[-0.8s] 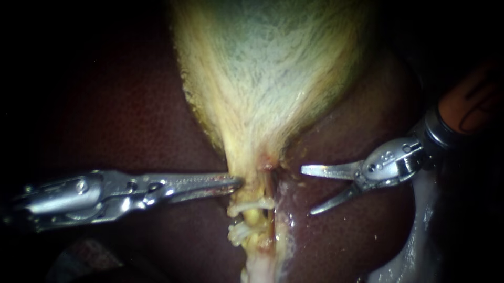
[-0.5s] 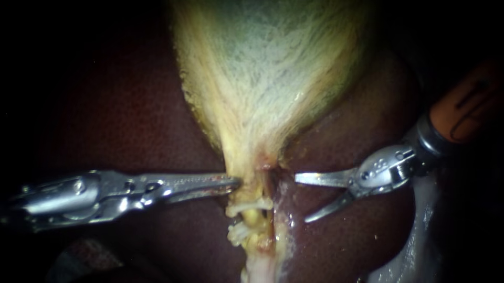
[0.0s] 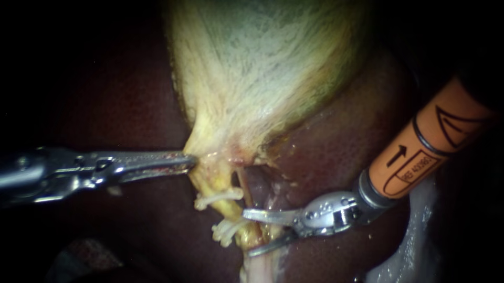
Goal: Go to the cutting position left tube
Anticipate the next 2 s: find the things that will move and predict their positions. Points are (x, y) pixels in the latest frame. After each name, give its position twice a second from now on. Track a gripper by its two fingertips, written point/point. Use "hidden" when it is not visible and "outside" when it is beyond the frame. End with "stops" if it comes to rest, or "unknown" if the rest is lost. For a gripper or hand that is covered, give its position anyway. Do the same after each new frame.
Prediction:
yellowish duct with white clips: (226, 209) (226, 214) (225, 218) (223, 219) (221, 219)
left gripper: (197, 159)/(194, 165) (196, 169)/(194, 175) (197, 178)/(195, 185) (199, 176)/(197, 182) (200, 173)/(198, 179)
right gripper: (243, 213)/(249, 254) (235, 205)/(240, 247) (230, 199)/(233, 240) (223, 208)/(219, 248) (218, 215)/(209, 254)

